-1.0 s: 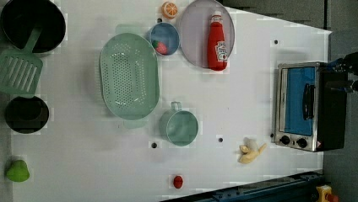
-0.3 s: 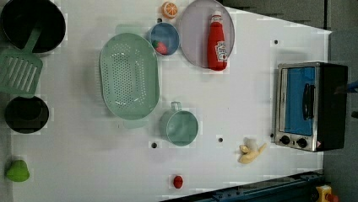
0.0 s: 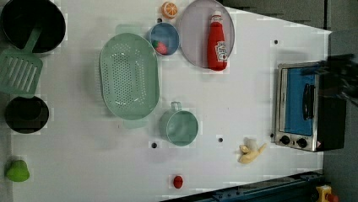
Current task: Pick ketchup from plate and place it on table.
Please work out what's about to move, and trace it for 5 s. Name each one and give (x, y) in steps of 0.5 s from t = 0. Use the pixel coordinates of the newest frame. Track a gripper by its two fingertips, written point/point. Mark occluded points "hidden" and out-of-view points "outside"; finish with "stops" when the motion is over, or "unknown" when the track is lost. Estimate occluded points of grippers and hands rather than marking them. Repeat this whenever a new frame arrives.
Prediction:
red ketchup bottle: (217, 44) (217, 44) (217, 43) (218, 43) (219, 42) (226, 37) (273, 37) (298, 62) (291, 89) (260, 99) (240, 101)
black robot gripper: (301, 72)/(320, 89) (246, 70)/(267, 80) (227, 61)/(247, 66) (215, 57)/(230, 61) (204, 54)/(214, 56) (213, 50)/(222, 53) (257, 52)/(269, 54) (280, 73)/(291, 76) (275, 97)/(285, 100) (249, 106)/(260, 110) (239, 103)/(255, 112)

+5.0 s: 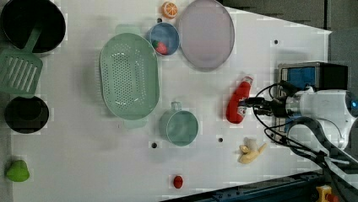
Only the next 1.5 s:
black robot gripper: (238, 103)/(255, 112) (263, 95)/(280, 108) (305, 77)/(321, 98) (326, 89)/(343, 111)

